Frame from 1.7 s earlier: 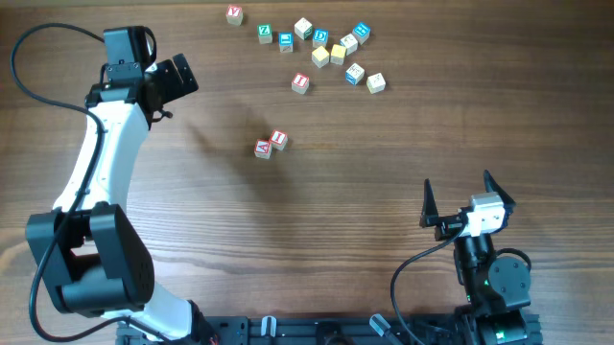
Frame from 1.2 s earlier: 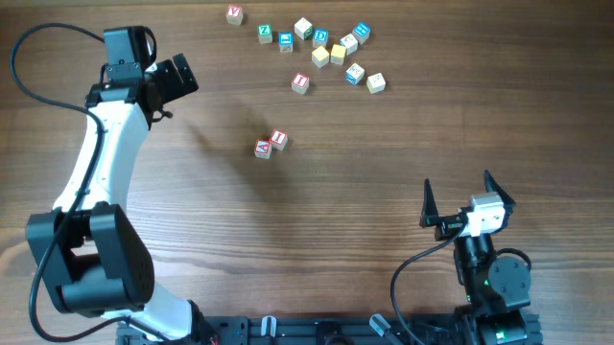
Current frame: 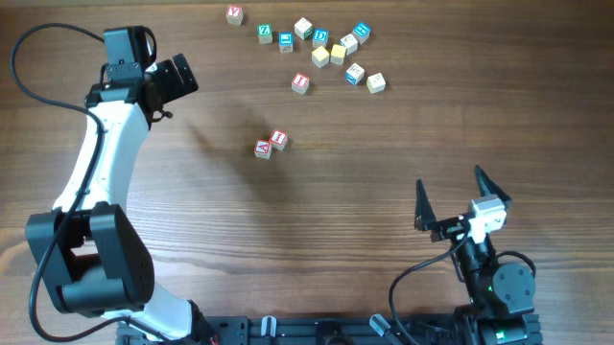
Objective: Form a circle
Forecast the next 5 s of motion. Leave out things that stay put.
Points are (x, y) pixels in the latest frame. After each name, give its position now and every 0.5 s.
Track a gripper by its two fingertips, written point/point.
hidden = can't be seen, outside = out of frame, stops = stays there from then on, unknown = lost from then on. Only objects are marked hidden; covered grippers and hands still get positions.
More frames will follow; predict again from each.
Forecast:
robot's right gripper: (420, 181)/(473, 167) (407, 130)/(459, 107) (372, 59)/(378, 60) (290, 141)/(290, 141) (274, 160)/(274, 160) (272, 158)/(272, 158) (273, 158)/(273, 158) (274, 160)/(274, 160) (271, 157)/(271, 157) stops

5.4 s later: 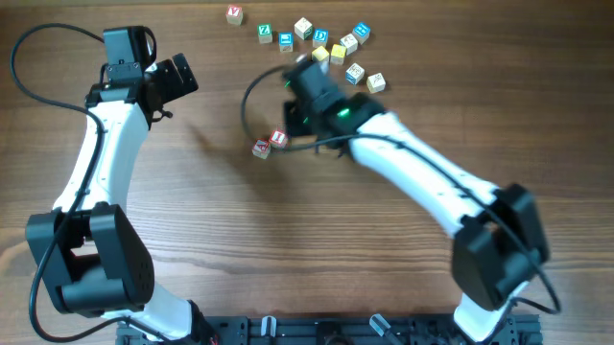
yellow and white letter block: (376, 83) hidden hidden hidden hidden (337, 113) (327, 137) (319, 159) (317, 167) (315, 172) (316, 172)
robot's right gripper: (297, 111)/(303, 111) (362, 86)/(395, 83) (366, 86)/(385, 83) (365, 80)/(383, 76) (369, 82)/(379, 79) (343, 96)/(353, 93) (314, 150)/(323, 151) (316, 157)/(325, 159) (316, 157)/(332, 161) (320, 162)/(320, 162) (323, 168)/(323, 169)

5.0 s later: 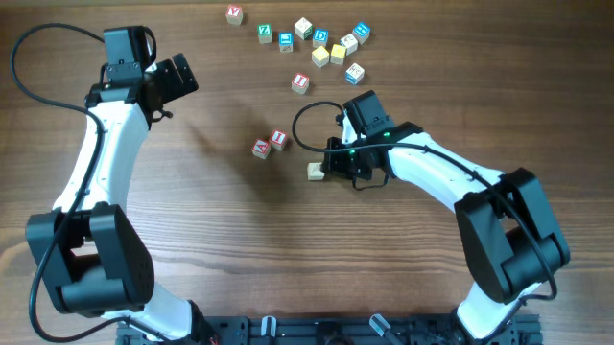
robot's right gripper: (323, 168)/(323, 169) (336, 159)/(337, 159) (314, 166)/(315, 167) (327, 175)/(327, 175) (343, 177)/(353, 182) (313, 168)/(343, 173) (314, 168)/(333, 172) (311, 164)/(329, 168) (310, 160)/(320, 163) (302, 168)/(324, 172) (304, 168)/(319, 171)

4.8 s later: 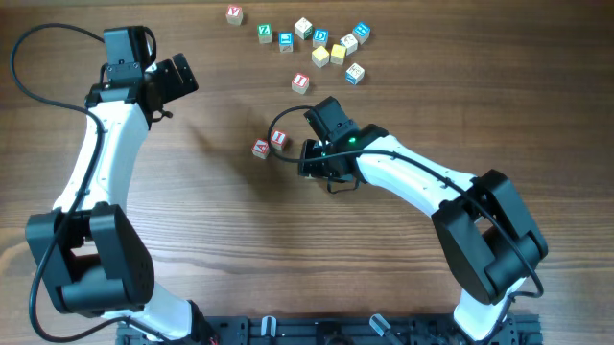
yellow and white letter block: hidden (304, 168) (304, 168) hidden hidden hidden (301, 158) (300, 158) (298, 155) (297, 154) hidden
robot's right gripper: (299, 165)/(321, 169) (303, 161)/(314, 163) (295, 158)/(323, 163) (302, 182)/(303, 182) (304, 163)/(305, 163) (310, 167)/(311, 168) (304, 155)/(305, 155) (312, 164)/(313, 164) (305, 161)/(305, 161) (301, 160)/(310, 161) (290, 152)/(325, 150)

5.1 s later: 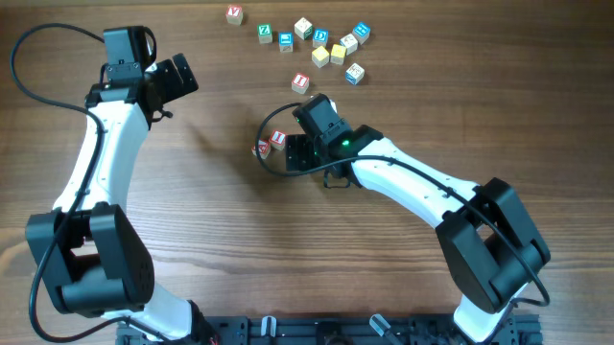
robot's right gripper: (290, 152)/(325, 150) (288, 154)/(315, 152) (288, 157)/(314, 154) (290, 156)/(307, 154) (289, 155)/(306, 154) (289, 154)/(306, 153) (289, 154)/(306, 153) (289, 154)/(305, 153) (289, 152)/(303, 152) stops

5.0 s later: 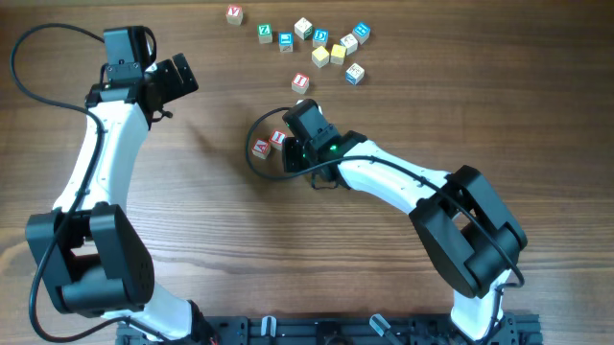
robot's right gripper: (287, 153)/(299, 152) (283, 153)/(302, 150) (286, 156)/(303, 154) (286, 156)/(302, 154) (287, 154)/(298, 152) (284, 154)/(300, 151) (283, 153)/(297, 151) (282, 154)/(296, 152) (273, 150)/(300, 146) (321, 113)/(362, 116) (332, 108)/(373, 113)

